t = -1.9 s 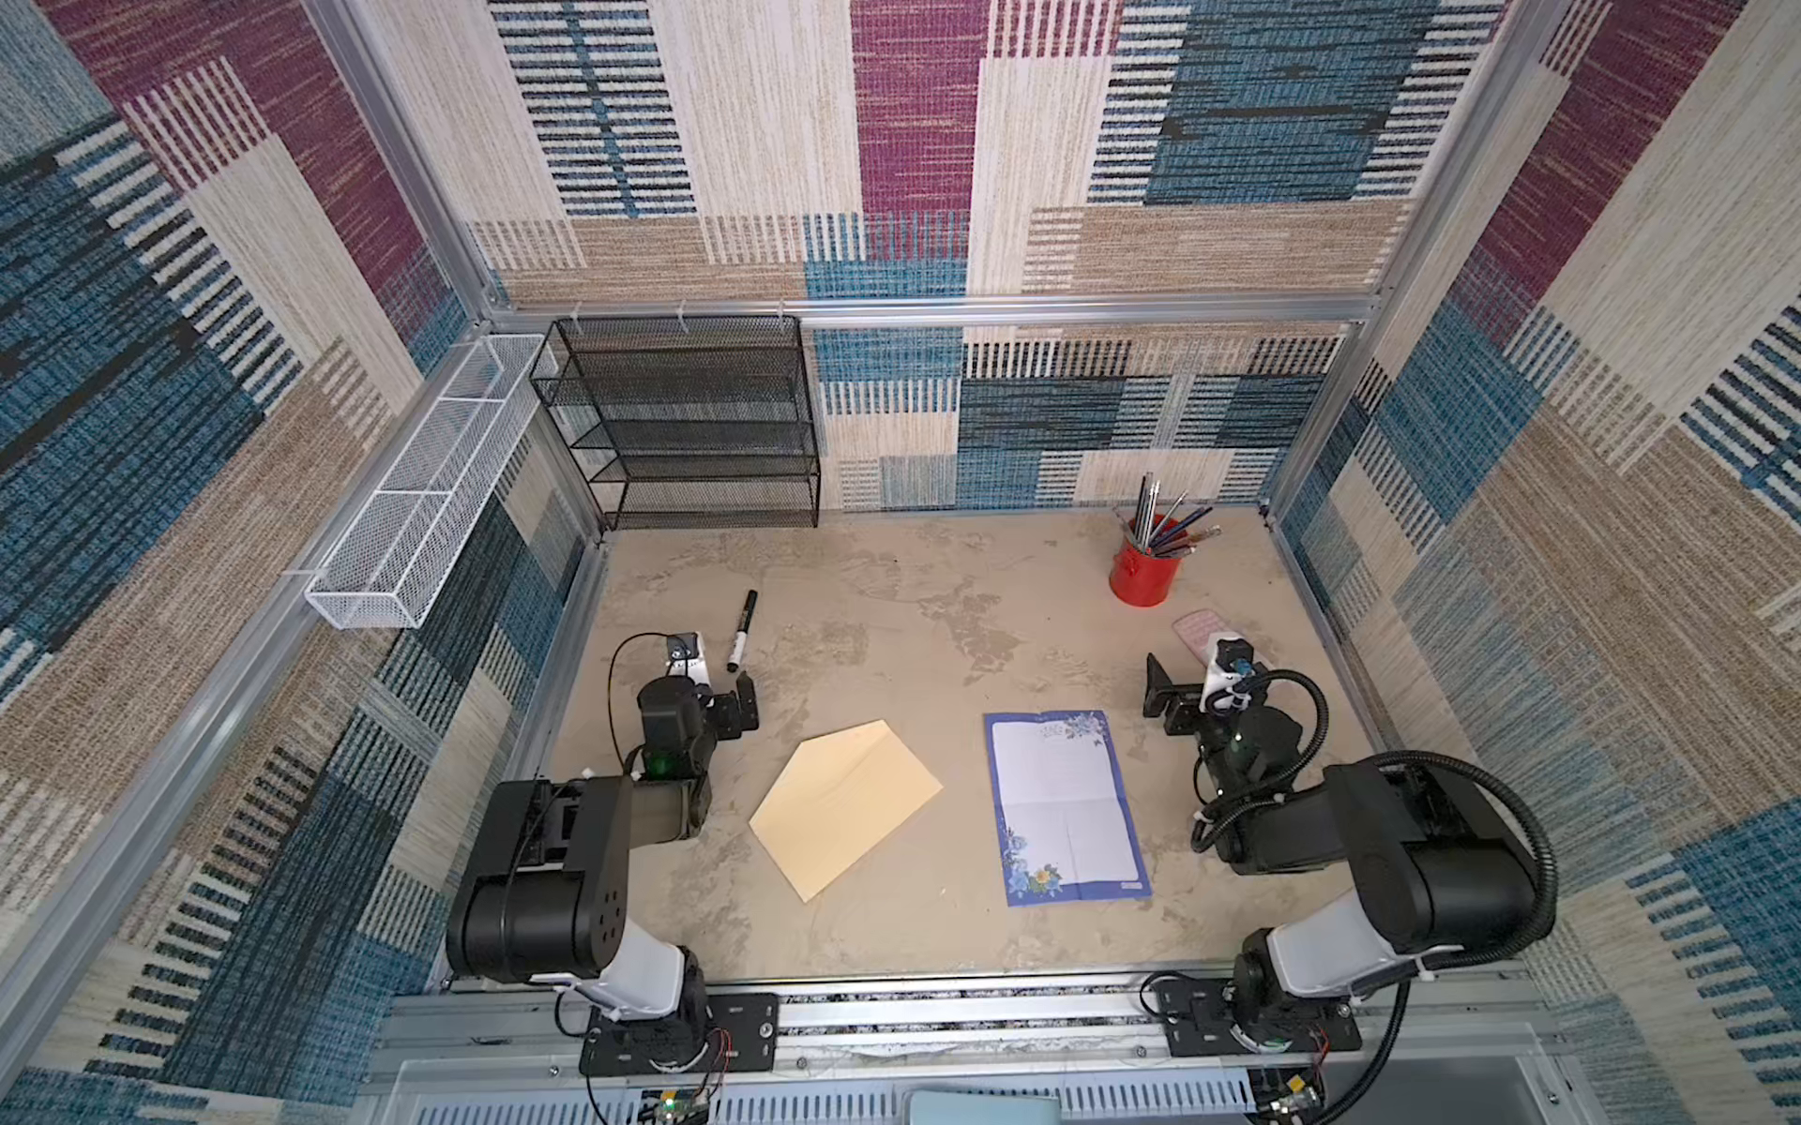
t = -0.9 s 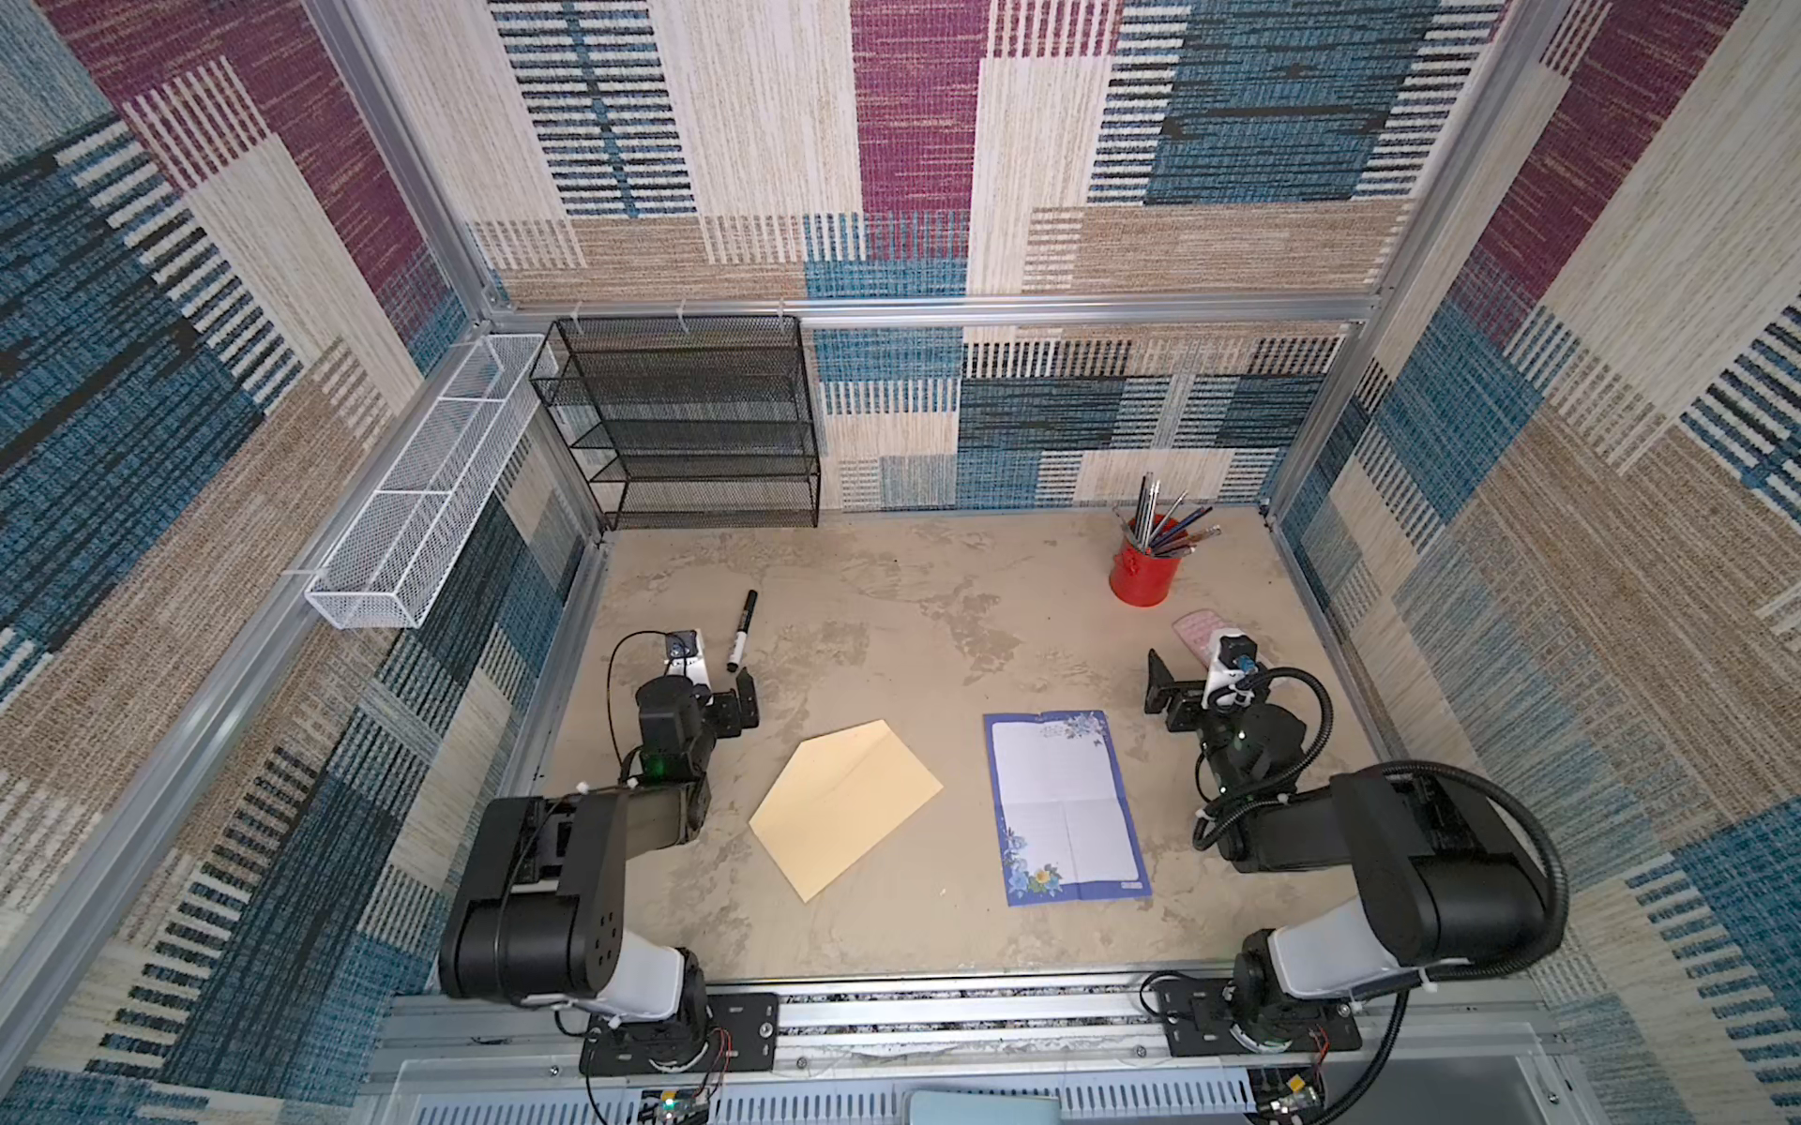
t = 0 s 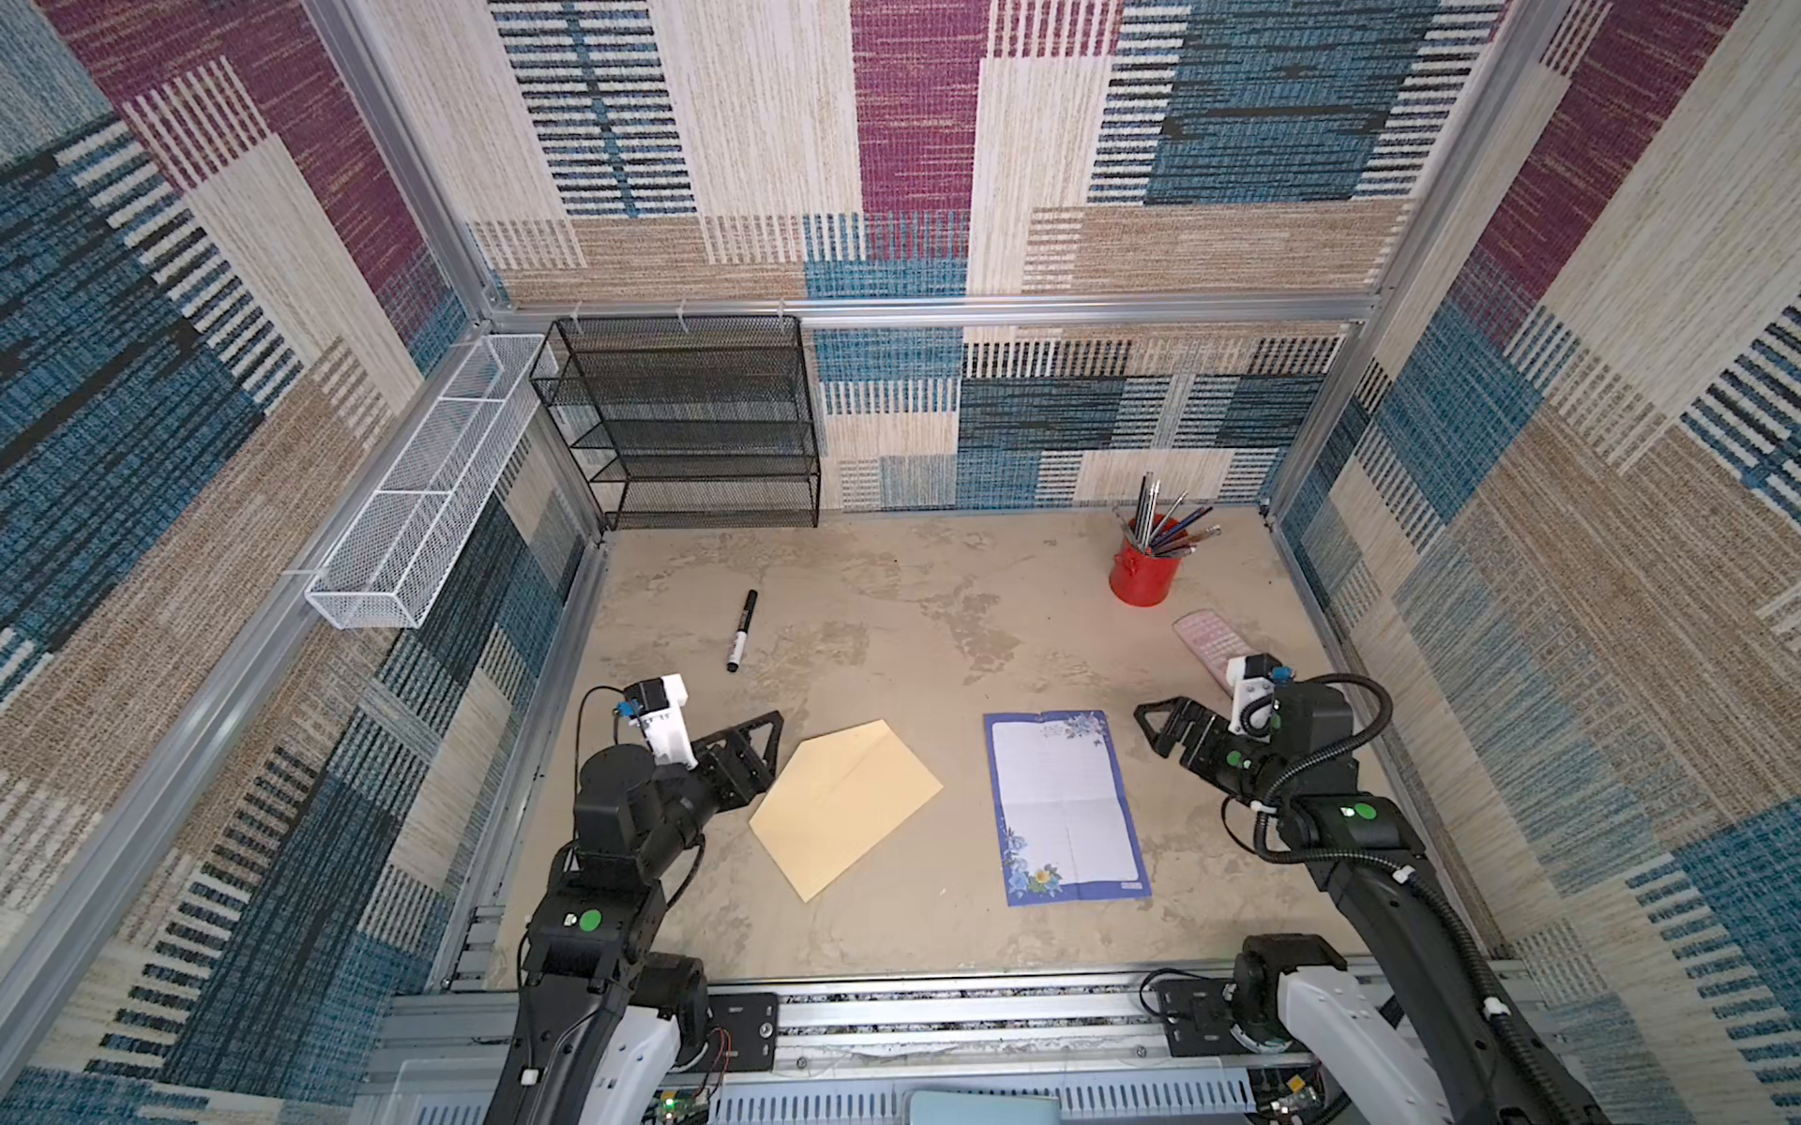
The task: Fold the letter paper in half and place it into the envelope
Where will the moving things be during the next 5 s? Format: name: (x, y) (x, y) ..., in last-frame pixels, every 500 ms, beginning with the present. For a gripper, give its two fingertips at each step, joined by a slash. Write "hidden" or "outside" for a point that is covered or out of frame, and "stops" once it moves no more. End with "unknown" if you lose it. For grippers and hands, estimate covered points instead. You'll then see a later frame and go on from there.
blue-bordered letter paper: (1064, 804) (1064, 804) (1064, 804) (1061, 796) (1057, 786) (1053, 775) (1055, 761) (1059, 746) stops
robot's left gripper: (739, 732)/(781, 717) (875, 746)/(926, 749) (952, 729)/(1000, 741) (975, 733)/(1020, 746) (970, 746)/(1015, 760) (982, 738)/(1025, 751) (985, 737)/(1027, 749) (991, 740)/(1031, 746) (981, 656)/(1024, 665) (967, 668)/(1006, 684) (962, 676)/(1001, 692)
robot's right gripper: (1136, 715)/(1187, 746) (1122, 760)/(1175, 801) (1090, 825)/(1149, 867) (1093, 860)/(1152, 906) (1085, 844)/(1137, 890) (1077, 815)/(1126, 856) (1076, 768)/(1124, 803) (1072, 743)/(1118, 777) (1121, 768)/(1169, 809) (1107, 785)/(1146, 821) (1103, 791)/(1141, 830)

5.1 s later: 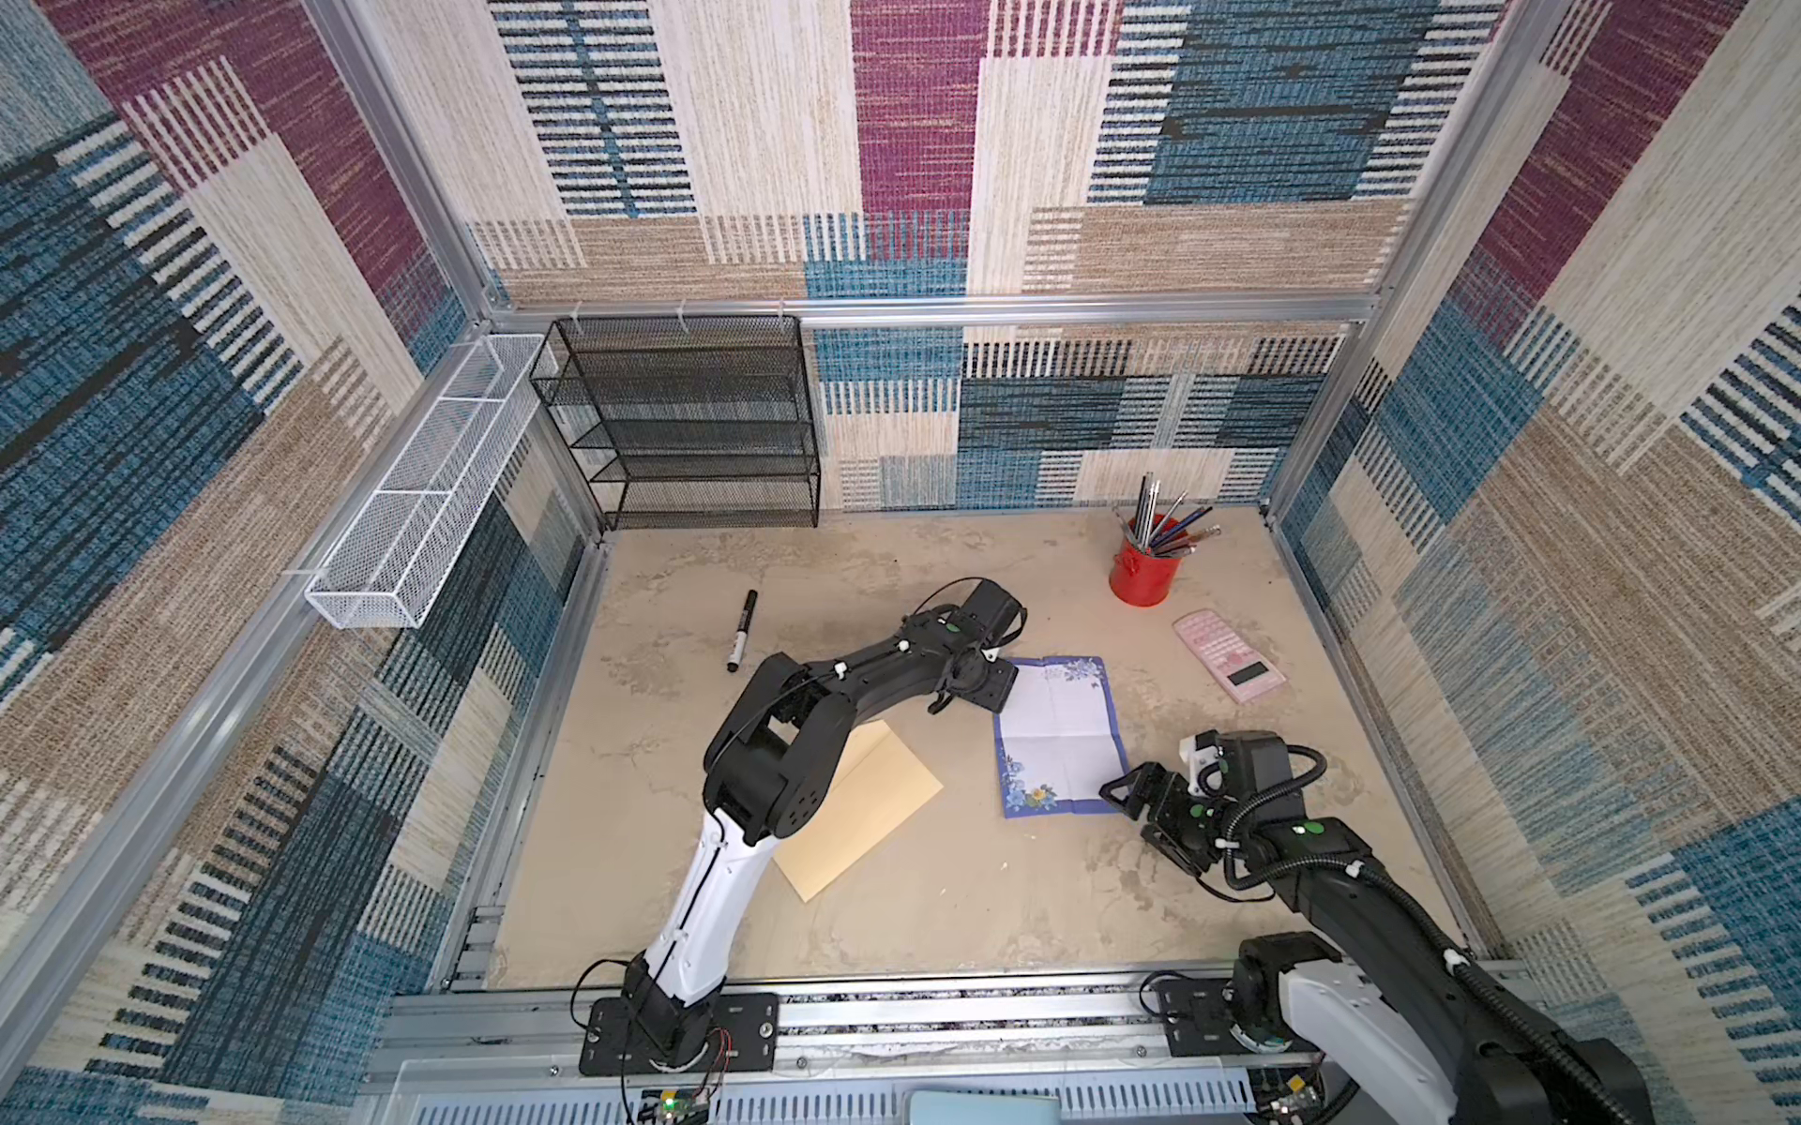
blue-bordered letter paper: (1061, 734) (1054, 722) (1044, 709) (1039, 688) (1040, 689) (1044, 695) (1041, 686) stops
robot's left gripper: (962, 676)/(1001, 692) (965, 672)/(1003, 687) (970, 668)/(1007, 682) (972, 670)/(1008, 685) (992, 668)/(1026, 682) (993, 663)/(1026, 673) (968, 650)/(1007, 656) (918, 617)/(960, 615) (932, 665)/(978, 675) (979, 634)/(1026, 650) (964, 667)/(1008, 685)
robot's right gripper: (1102, 791)/(1141, 831) (1094, 750)/(1131, 784) (1088, 729)/(1120, 759) (1084, 699)/(1114, 729) (1074, 658)/(1104, 688) (1076, 665)/(1108, 696) (1076, 671)/(1109, 703) (1073, 653)/(1107, 685) (1072, 621)/(1106, 655) (1126, 604)/(1164, 636) (1085, 640)/(1132, 660)

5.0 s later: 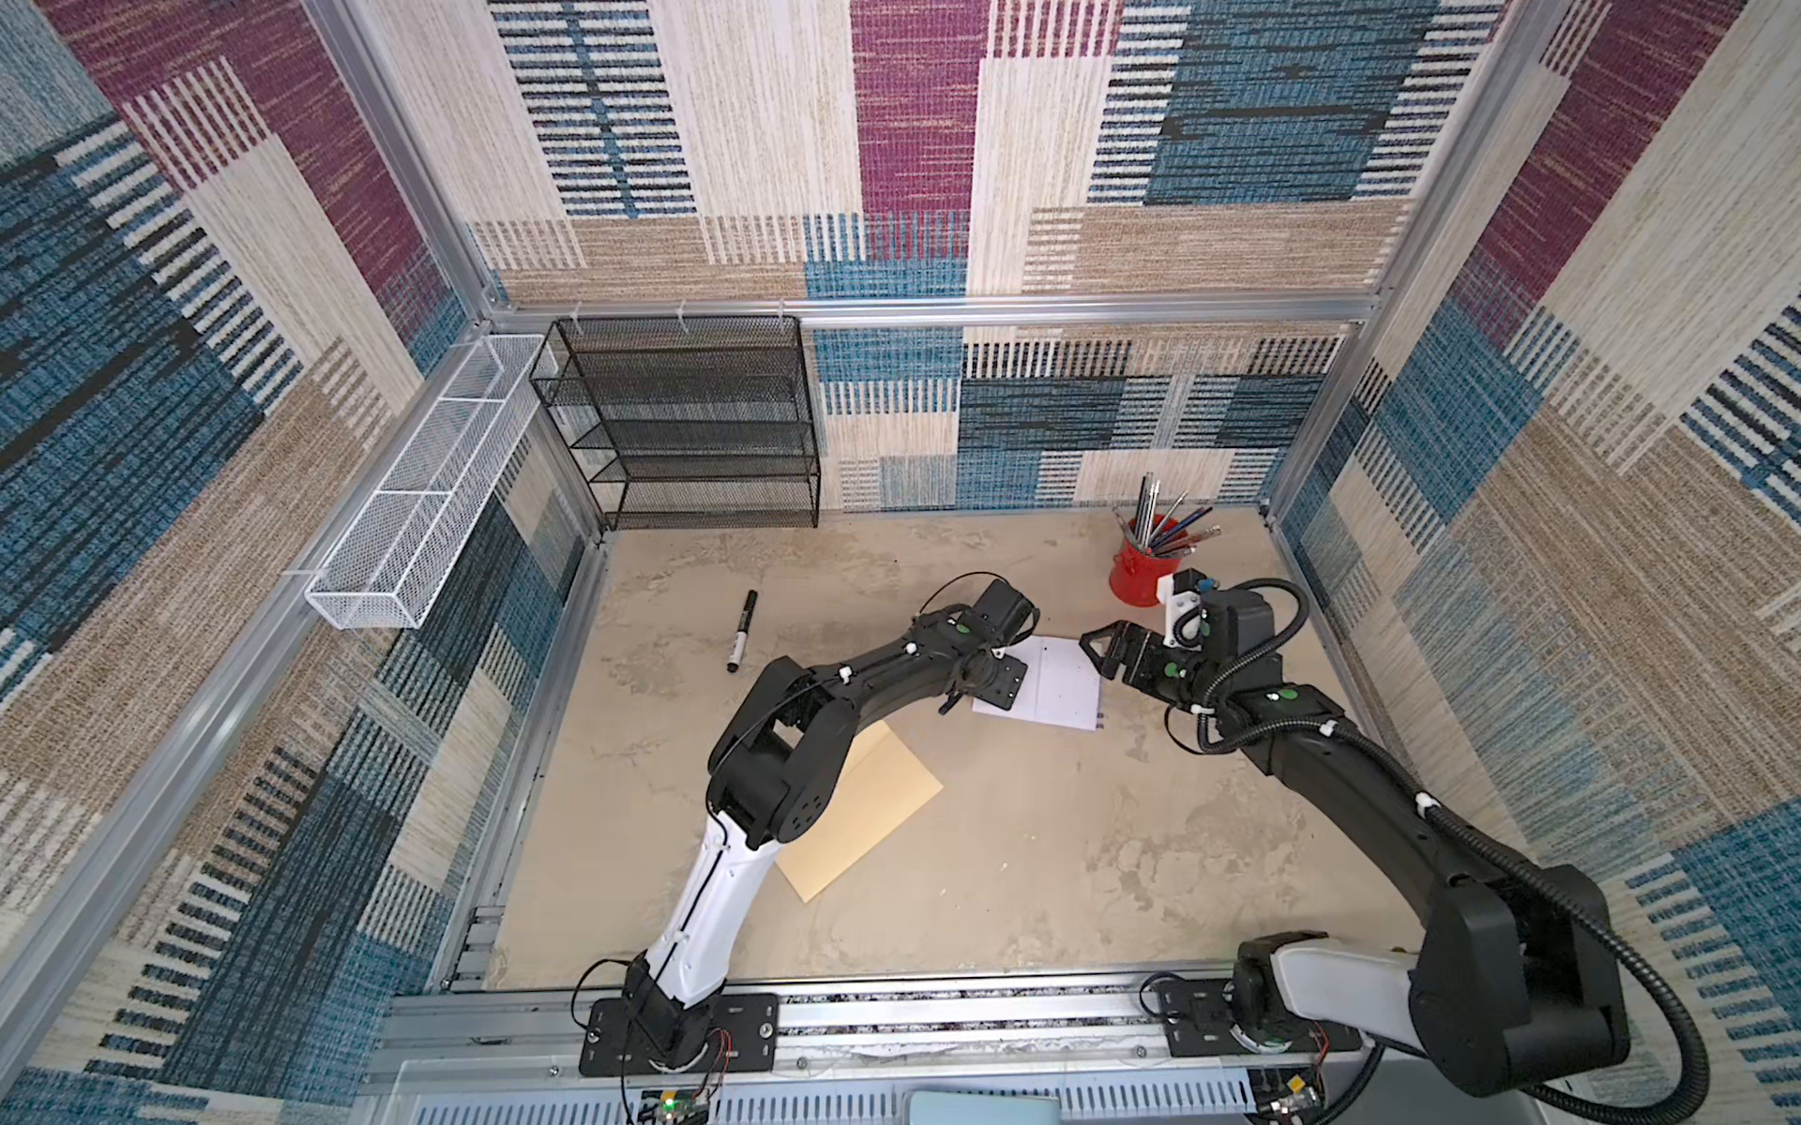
robot's left gripper: (964, 667)/(1008, 685) (960, 669)/(1003, 686) (959, 677)/(1002, 692) (956, 704)/(999, 718) (953, 663)/(994, 674) (954, 672)/(989, 680) (961, 684)/(991, 690) (956, 698)/(985, 704) (944, 685)/(980, 691) (927, 722)/(965, 730) (936, 651)/(973, 657)
robot's right gripper: (1085, 640)/(1132, 660) (1074, 669)/(1127, 685) (1088, 680)/(1140, 699) (1086, 684)/(1135, 703) (1078, 688)/(1115, 703) (1073, 693)/(1105, 706) (1073, 697)/(1086, 704) (1079, 713)/(1081, 714) (1094, 754)/(1095, 754) (1107, 791)/(1108, 792) (1071, 727)/(1097, 738)

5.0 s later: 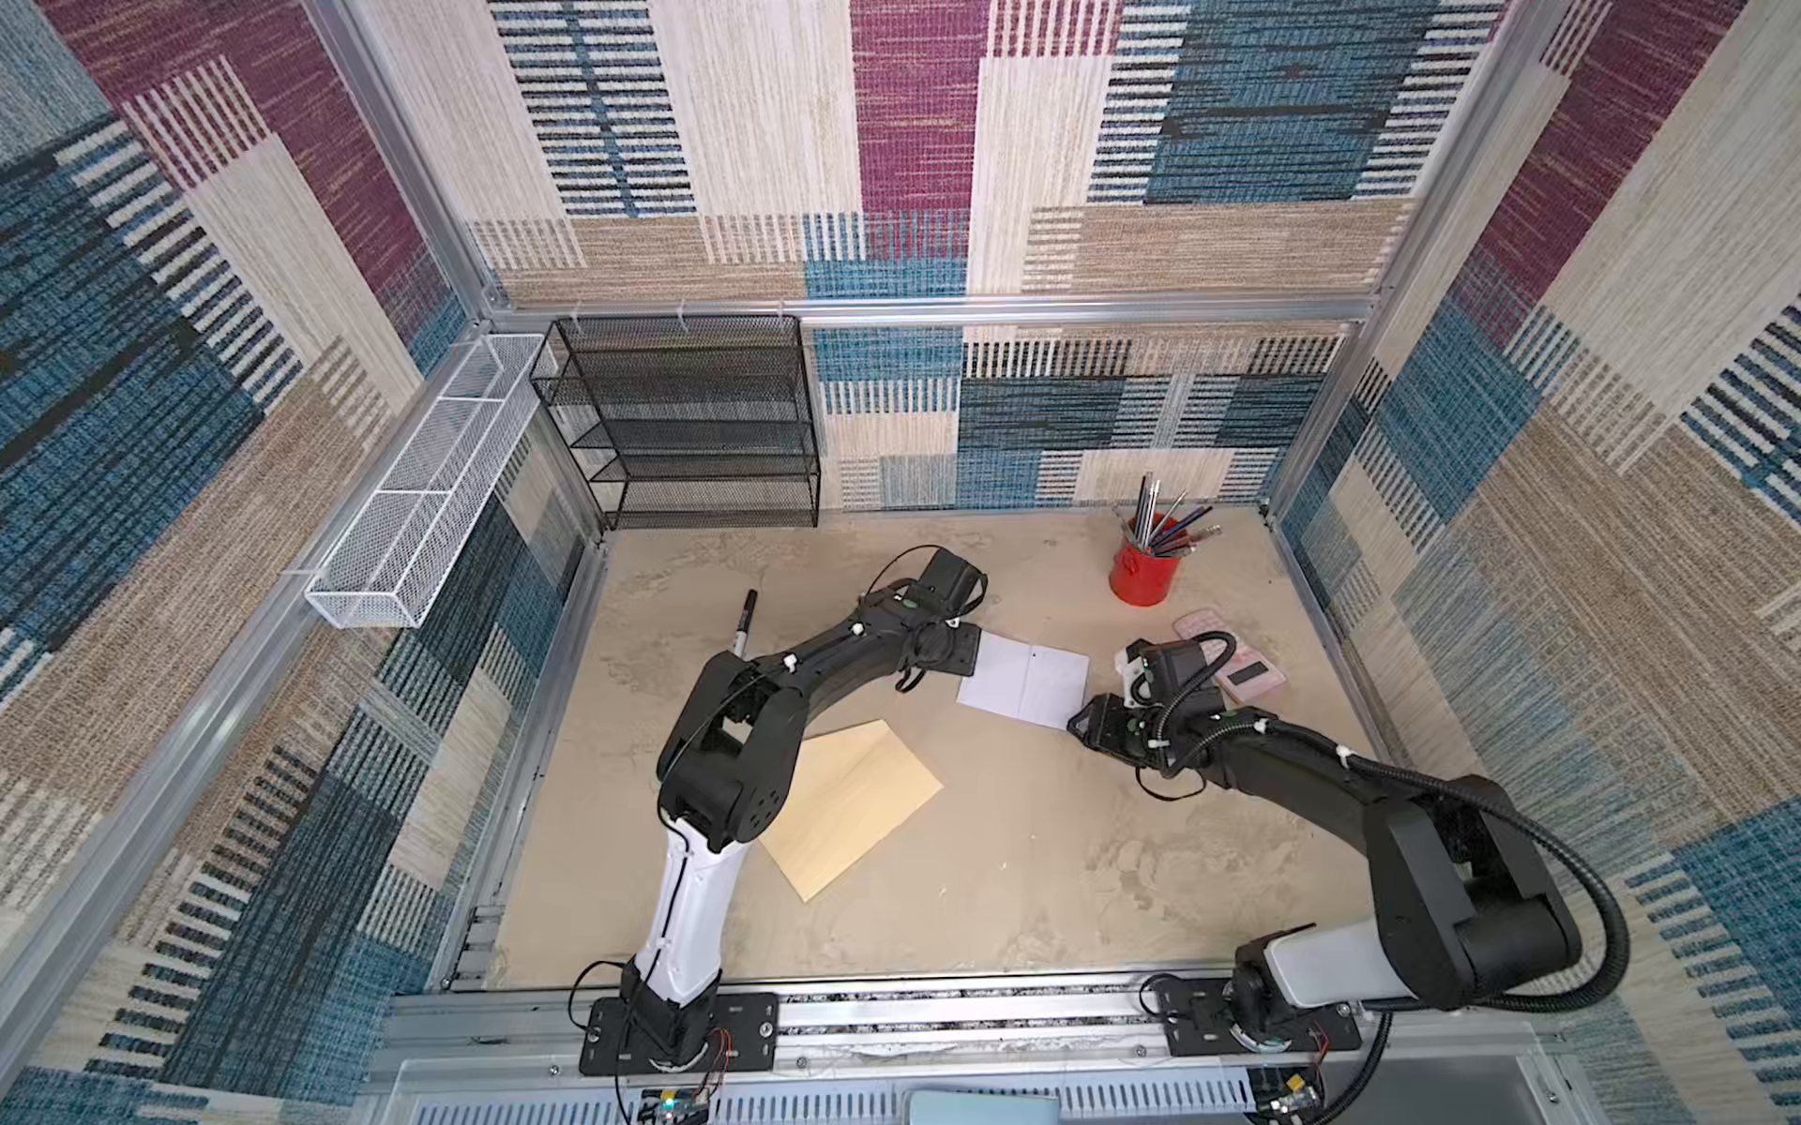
robot's left gripper: (935, 648)/(971, 654) (944, 663)/(975, 669) (946, 664)/(975, 670) (950, 662)/(979, 667) (955, 664)/(983, 669) (964, 660)/(990, 663) (970, 659)/(994, 661) (974, 662)/(998, 663) (976, 665)/(999, 667) (983, 678)/(1005, 678) (991, 685)/(1011, 684)
robot's right gripper: (1070, 724)/(1095, 735) (1064, 715)/(1088, 726) (1050, 693)/(1071, 703) (1031, 670)/(1051, 680) (996, 636)/(1016, 645) (1036, 604)/(1062, 615) (1071, 709)/(1106, 729) (1044, 697)/(1074, 716) (1042, 658)/(1070, 678) (1023, 645)/(1051, 663) (992, 649)/(1024, 664)

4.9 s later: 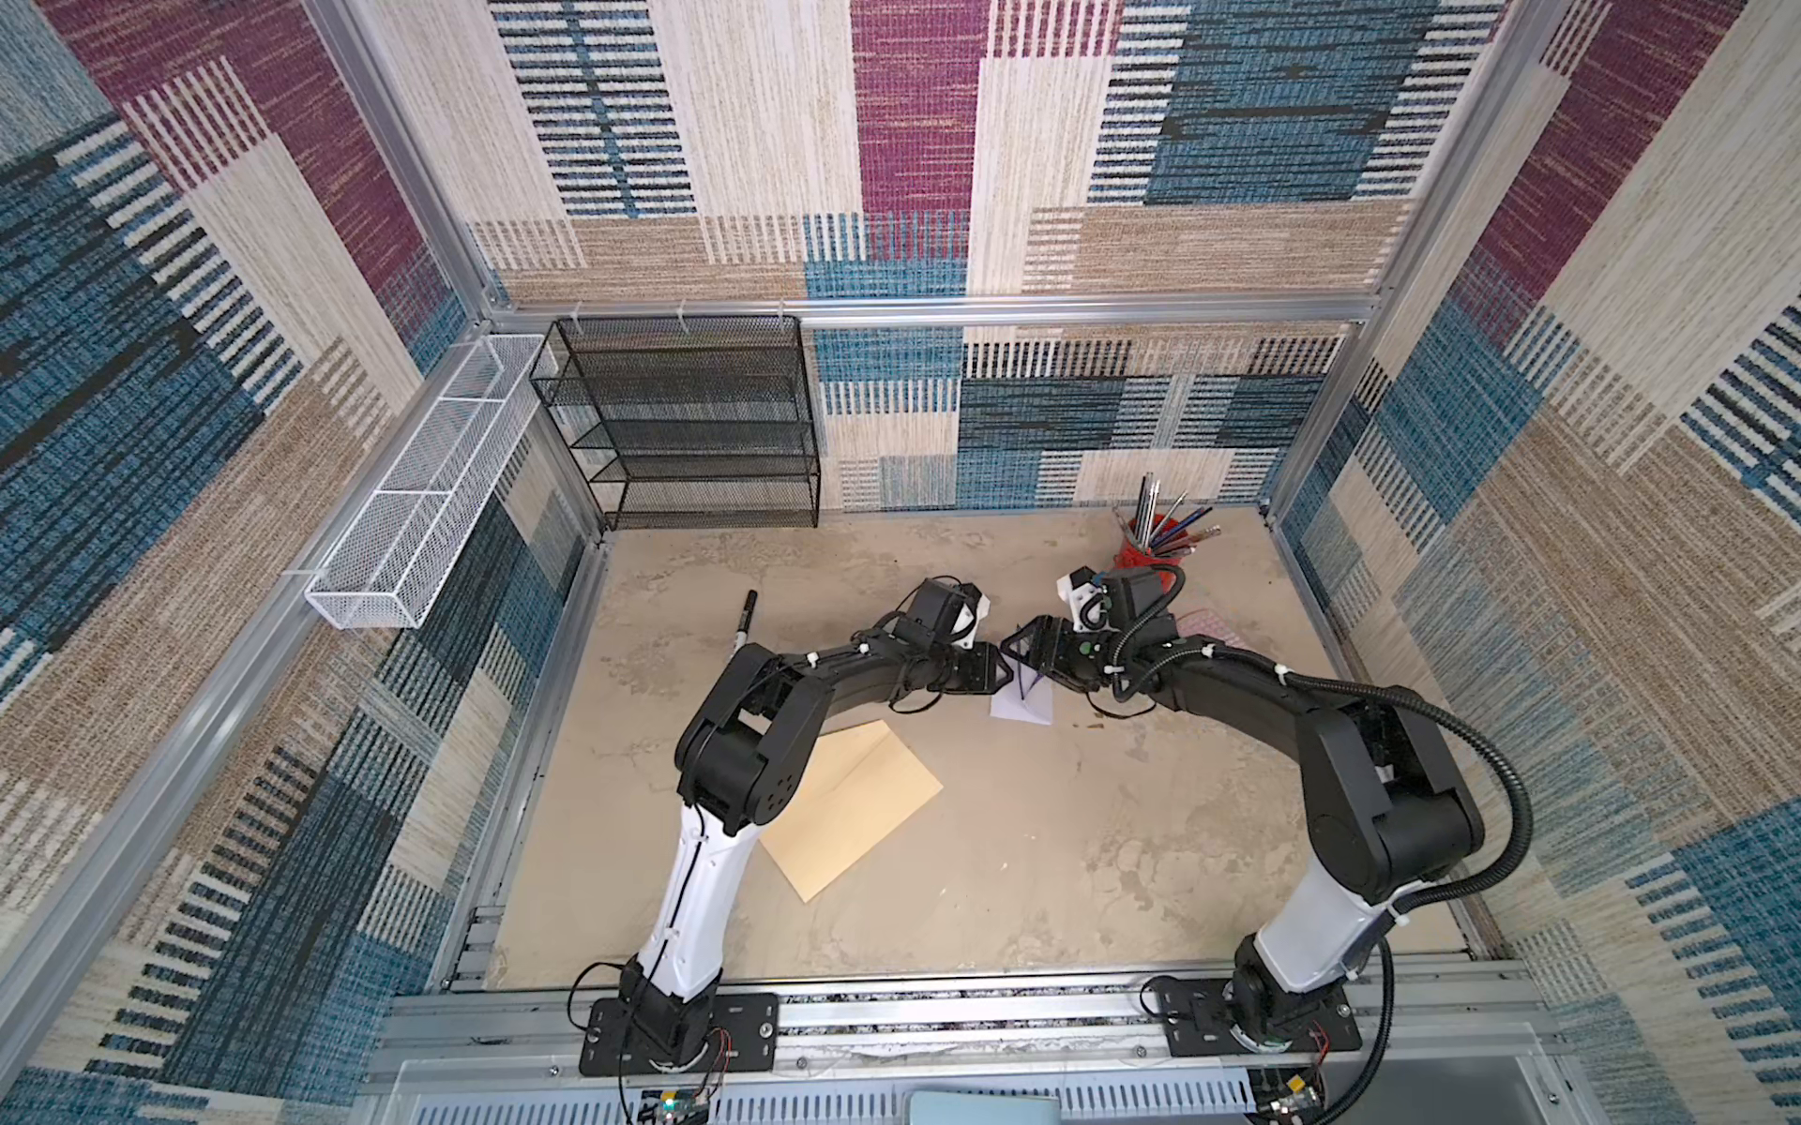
blue-bordered letter paper: (1024, 683) (1061, 680) (1083, 678) stops
robot's left gripper: (989, 685)/(1010, 684) (993, 685)/(1013, 685) (996, 684)/(1016, 683) (994, 689)/(1013, 688) (1012, 705)/(1032, 704) (1028, 698)/(1051, 695) (1042, 677)/(1068, 676) (1063, 669)/(1091, 673) (1052, 682)/(1082, 686) (1052, 682)/(1081, 686) (1032, 680)/(1064, 684)
robot's right gripper: (1001, 647)/(1032, 663) (994, 600)/(1031, 611) (1132, 649)/(1171, 674) (1129, 650)/(1165, 672) (1091, 653)/(1128, 671) (1086, 656)/(1120, 673) (1085, 686)/(1116, 707) (1127, 651)/(1167, 672) (1125, 679)/(1161, 696) (1113, 694)/(1136, 706) (1112, 701)/(1113, 702)

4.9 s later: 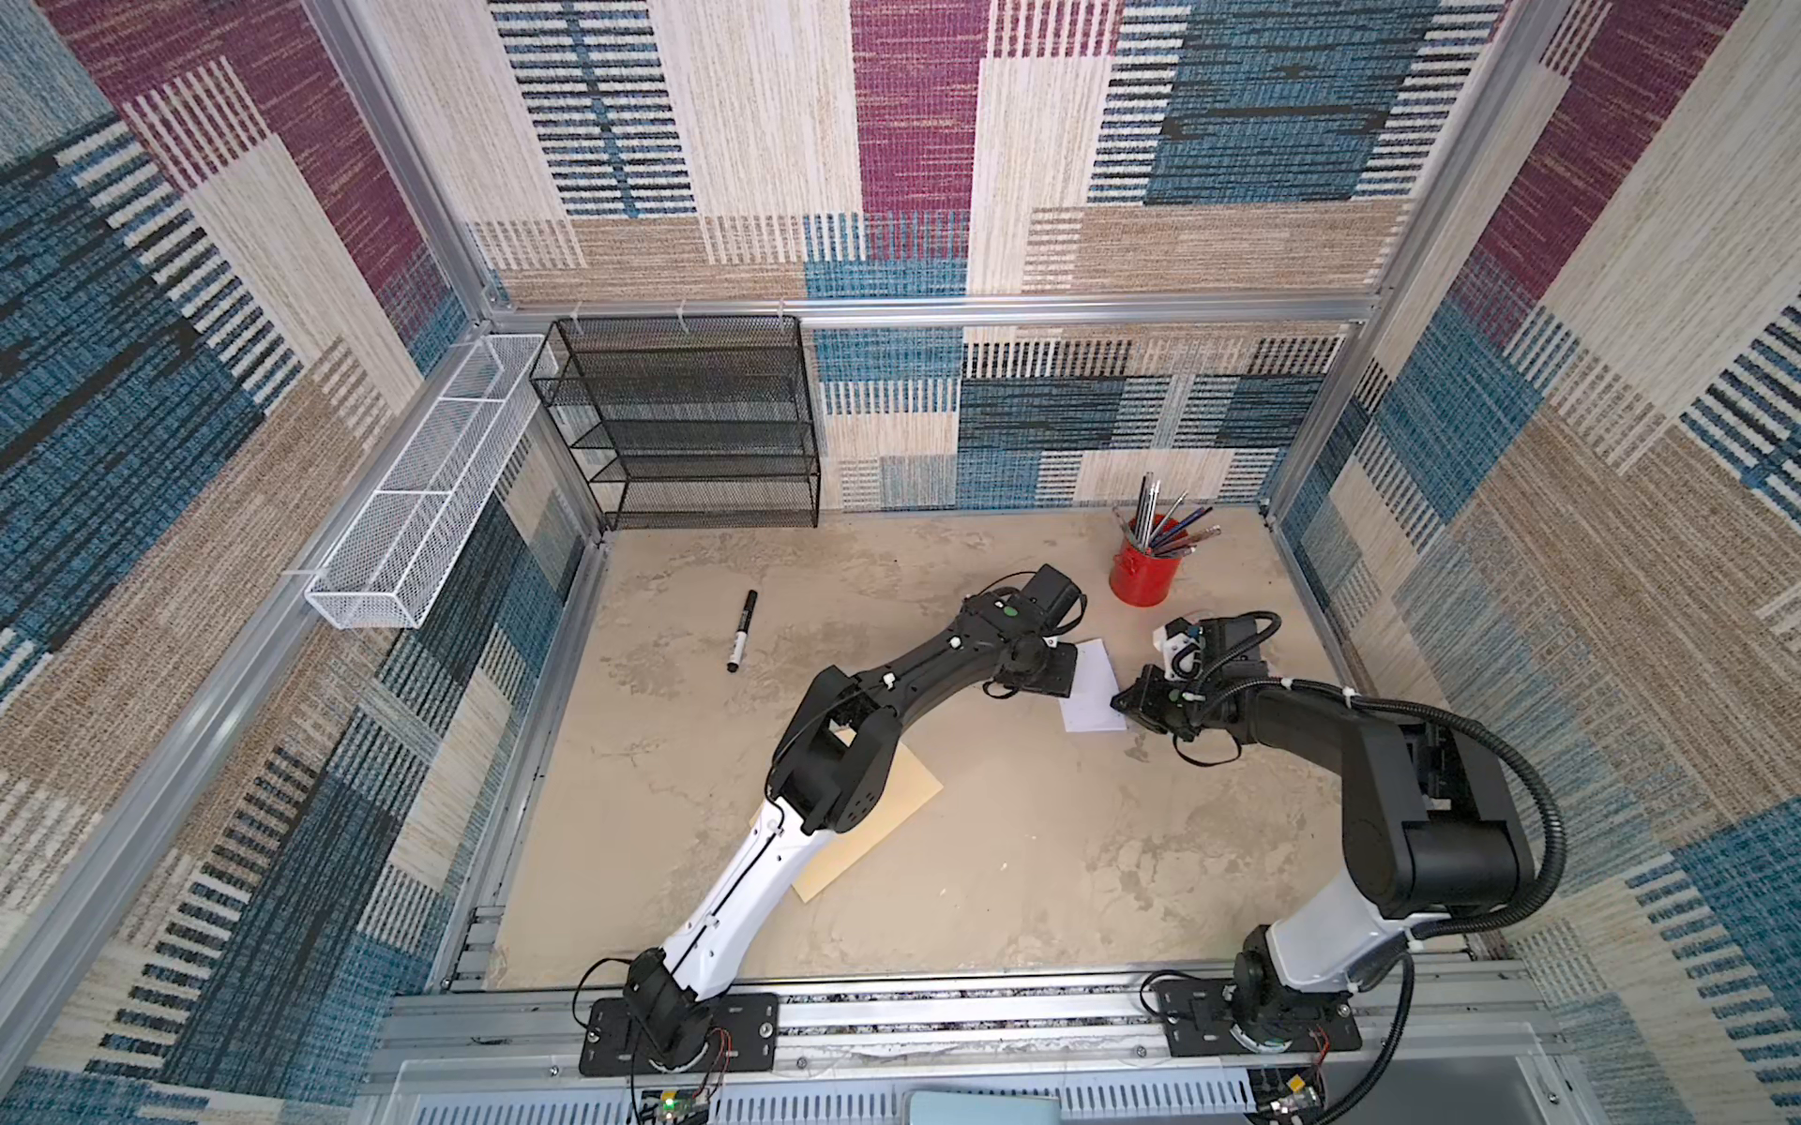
blue-bordered letter paper: (1089, 689) (1085, 683) (1065, 678) (1044, 683) (1043, 682) (1041, 686) (1041, 688) (1035, 669) stops
robot's left gripper: (1041, 679)/(1071, 684) (960, 682)/(995, 677) (995, 676)/(1022, 663) (1009, 675)/(1031, 659) (1011, 678)/(1033, 657) (1029, 667)/(1043, 637) (1036, 658)/(1041, 626) (1036, 660)/(1039, 635) (1037, 652)/(1038, 640) stops
robot's right gripper: (1113, 702)/(1114, 703) (1102, 686)/(1103, 687) (1086, 677)/(1087, 677) (1064, 679)/(1065, 679) (1060, 668)/(1061, 669) (1052, 674)/(1053, 675) (1050, 695)/(1050, 695) (1055, 688)/(1056, 689) (1064, 690)/(1065, 690) (1064, 675)/(1082, 684) (1078, 702)/(1095, 703)

